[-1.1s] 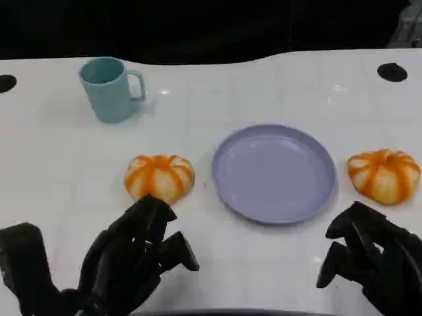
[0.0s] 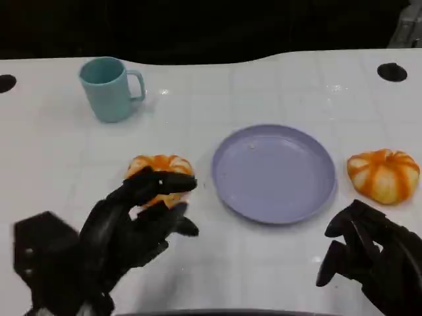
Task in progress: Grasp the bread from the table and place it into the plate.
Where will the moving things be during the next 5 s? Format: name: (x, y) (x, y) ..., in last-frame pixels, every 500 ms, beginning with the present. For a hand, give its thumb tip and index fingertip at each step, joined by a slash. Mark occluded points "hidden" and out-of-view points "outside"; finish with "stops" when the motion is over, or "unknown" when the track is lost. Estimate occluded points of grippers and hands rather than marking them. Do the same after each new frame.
orange striped bread roll: (160, 179) (160, 179) (160, 179) (160, 179) (160, 179) (161, 180) (162, 182) (179, 149) (217, 132) (253, 128) (263, 151)
left black robot hand: (196, 232)/(194, 183) (182, 228)/(193, 165) (167, 223)/(191, 147) (156, 216)/(182, 148) (157, 206)/(178, 155) (161, 201)/(178, 160) (165, 198)/(179, 164) (181, 171)/(192, 136) (218, 156)/(230, 121) (253, 151)/(268, 116) (262, 166)/(282, 130)

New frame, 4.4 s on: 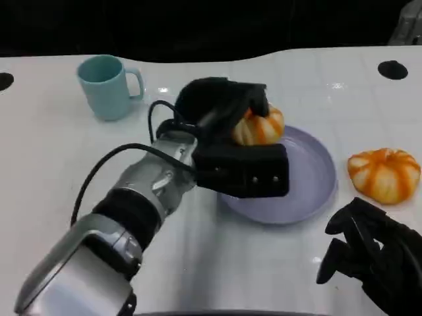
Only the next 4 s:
orange striped bread roll: (251, 124) (261, 147) (272, 169) (272, 181) (270, 190) stops
left black robot hand: (251, 148)/(265, 113) (260, 163)/(279, 127) (270, 177)/(293, 141) (280, 165)/(295, 127) (291, 145)/(295, 105) (257, 150)/(255, 103) (198, 208)/(183, 156) (193, 259)/(170, 207) (189, 264)/(167, 213)

